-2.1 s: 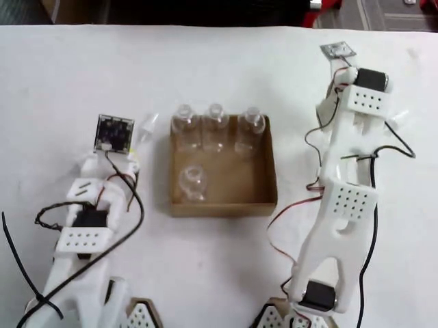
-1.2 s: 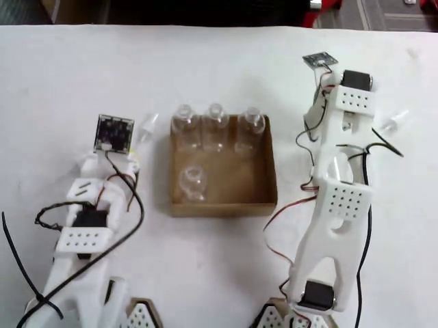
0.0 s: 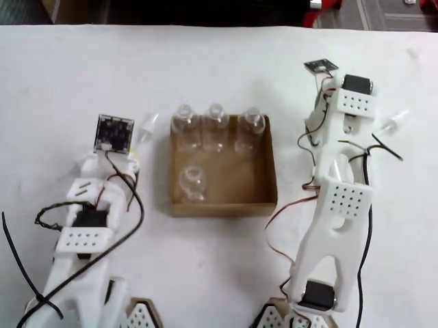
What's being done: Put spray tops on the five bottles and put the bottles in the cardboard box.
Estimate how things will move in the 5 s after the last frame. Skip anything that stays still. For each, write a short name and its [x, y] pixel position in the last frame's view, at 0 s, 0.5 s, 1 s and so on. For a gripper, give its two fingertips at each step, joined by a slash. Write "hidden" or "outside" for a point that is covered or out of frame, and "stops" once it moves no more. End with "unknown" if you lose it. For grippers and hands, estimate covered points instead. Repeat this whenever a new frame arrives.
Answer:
clear plastic bottle: hidden hidden [363, 109] [366, 118] [369, 118] [345, 134] [311, 149] [277, 144] [268, 151] [259, 159] [252, 166]
right gripper: [326, 142]/[342, 138] [336, 119]/[350, 119] [371, 83]/[388, 84] [381, 65]/[399, 66] [384, 56]/[406, 57] [352, 78]/[374, 78] [310, 102]/[332, 99] [271, 110]/[292, 102] [262, 122]/[283, 116] [253, 133]/[273, 129] [246, 144]/[265, 141]

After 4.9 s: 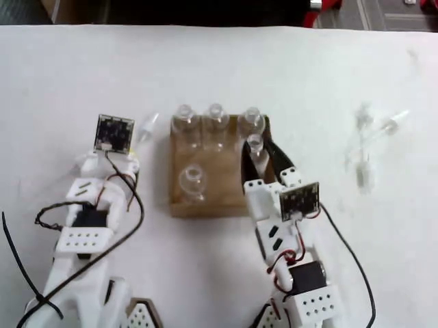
clear plastic bottle: [253, 165] [251, 172] [250, 179] [251, 183] [255, 183] [257, 182] [255, 182] [249, 181] [240, 178] [233, 175] [234, 176]
right gripper: [246, 142]/[266, 139] [247, 150]/[265, 148] [247, 158]/[265, 156] [248, 165]/[270, 163] [250, 171]/[283, 167] [250, 174]/[290, 170] [247, 173]/[285, 169] [239, 175]/[282, 167] [236, 176]/[283, 166] [246, 175]/[289, 168] [254, 171]/[285, 167]

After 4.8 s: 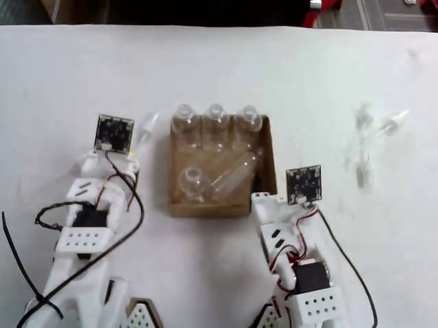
clear plastic bottle: [234, 176] [234, 176] [234, 176] [234, 176] [234, 176] [237, 177] [245, 176] [275, 158] [311, 135] [348, 113] [341, 127]
right gripper: [258, 175]/[294, 172] [248, 165]/[271, 160] [233, 168]/[258, 161] [234, 161]/[260, 161] [232, 163]/[257, 169] [228, 166]/[254, 178] [235, 165]/[260, 179] [262, 148]/[290, 161] [293, 127]/[325, 139] [324, 107]/[361, 117] [319, 121]/[358, 125]

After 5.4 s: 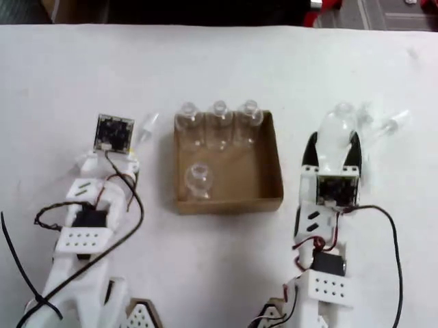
clear plastic bottle: [336, 139] [329, 144] [347, 178] [353, 185] [355, 181] [355, 181] [355, 181] hidden hidden hidden hidden
right gripper: [315, 133]/[355, 132] [310, 139]/[347, 139] [331, 176]/[370, 179] [335, 206]/[390, 212] [352, 202]/[409, 208] [361, 172]/[399, 176] [352, 159]/[384, 165] [351, 162]/[376, 164] [350, 164]/[368, 163] [342, 153]/[360, 151] [333, 138]/[351, 135]

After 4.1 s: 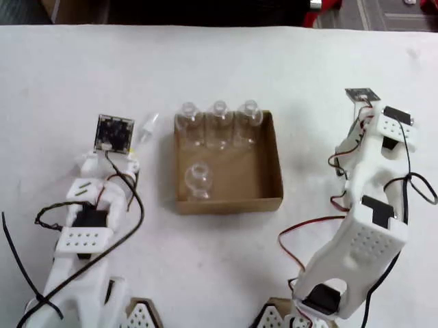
clear plastic bottle: hidden hidden hidden hidden [308, 149] [301, 145] [298, 134] [280, 127] [269, 131] [267, 142] [265, 150]
right gripper: [350, 165]/[367, 163] [340, 150]/[358, 147] [331, 135]/[349, 132] [319, 118]/[338, 113] [301, 94]/[322, 92] [292, 95]/[314, 93] [289, 88]/[310, 84] [268, 84]/[288, 79] [257, 96]/[276, 90] [260, 114]/[278, 109] [272, 123]/[287, 122]

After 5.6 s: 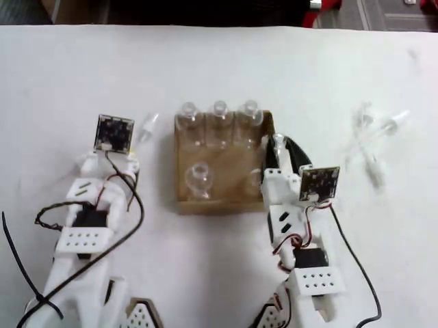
clear plastic bottle: [268, 165] [264, 172] [264, 172] [265, 174] [266, 175] [268, 177] stops
right gripper: [271, 138]/[286, 137] [260, 147]/[276, 144] [260, 147]/[276, 144] [260, 152]/[290, 150] [260, 158]/[304, 156] [260, 163]/[318, 161] [255, 169]/[313, 165] [249, 175]/[307, 169] [259, 178]/[320, 182] [278, 179]/[345, 201] [297, 179]/[370, 219]

